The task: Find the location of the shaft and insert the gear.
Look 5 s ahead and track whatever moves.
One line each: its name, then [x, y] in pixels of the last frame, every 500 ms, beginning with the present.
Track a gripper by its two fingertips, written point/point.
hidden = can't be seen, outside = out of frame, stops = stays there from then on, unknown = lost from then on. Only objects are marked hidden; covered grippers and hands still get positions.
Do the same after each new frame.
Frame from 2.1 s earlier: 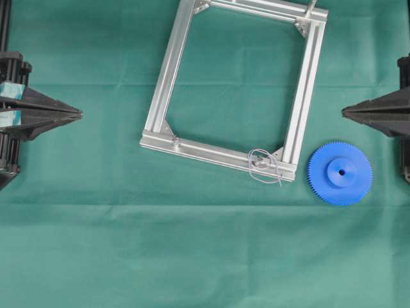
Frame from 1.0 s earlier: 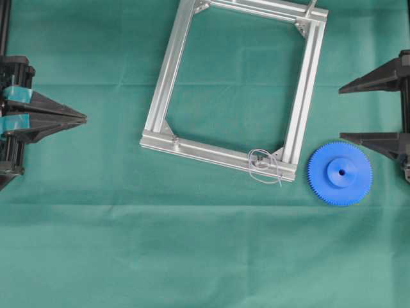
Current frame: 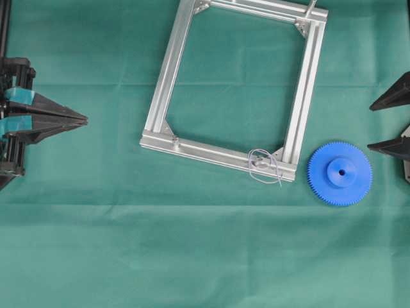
robot's right gripper: [365, 153]/[372, 109] [362, 176]/[367, 134] [349, 178]/[359, 139] [348, 183]/[359, 147] [342, 191]/[351, 155] [335, 193]/[345, 157] [332, 194]/[342, 158] [339, 190]/[348, 162] [338, 191]/[347, 163] stops

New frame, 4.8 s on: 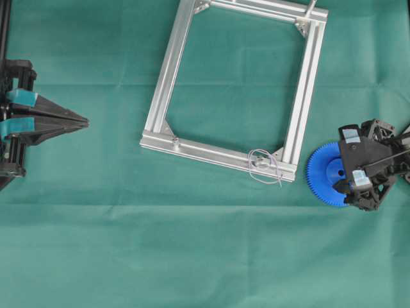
blue plastic gear: [338, 175] [343, 176] [355, 165] [352, 161] [329, 159] [301, 156] [285, 154] [275, 153] [266, 153] [260, 154] [259, 159]
robot's right gripper: [336, 191]/[347, 164] [339, 191]/[351, 164] [347, 179]/[361, 151] [347, 174]/[362, 144] [319, 175]/[336, 145] [287, 171]/[305, 141] [273, 170]/[291, 140] [263, 167]/[280, 137] [257, 168]/[273, 138] [248, 168]/[263, 137] [250, 178]/[264, 147]

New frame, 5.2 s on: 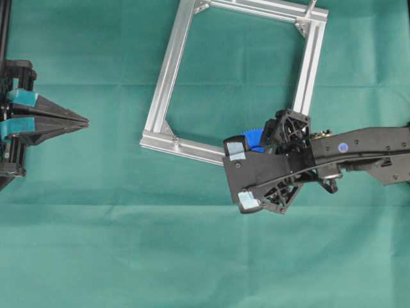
robot's right gripper: [251, 182]/[265, 151] [252, 178]/[266, 147] [260, 171]/[274, 140] [256, 171]/[270, 140] [254, 170]/[268, 139] [250, 170]/[264, 139] [254, 171]/[267, 139] [253, 171]/[266, 140] [255, 174]/[267, 143] [254, 175]/[266, 145] [251, 176]/[262, 147]

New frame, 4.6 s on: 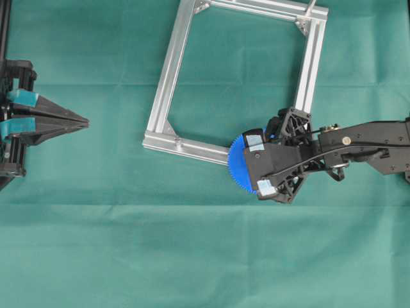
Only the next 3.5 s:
robot's right gripper: [254, 175]/[266, 145] [250, 177]/[262, 147] [248, 177]/[260, 148] [248, 178]/[259, 148] [243, 179]/[258, 140] [242, 165]/[257, 123] [249, 166]/[263, 123] [277, 164]/[289, 120]

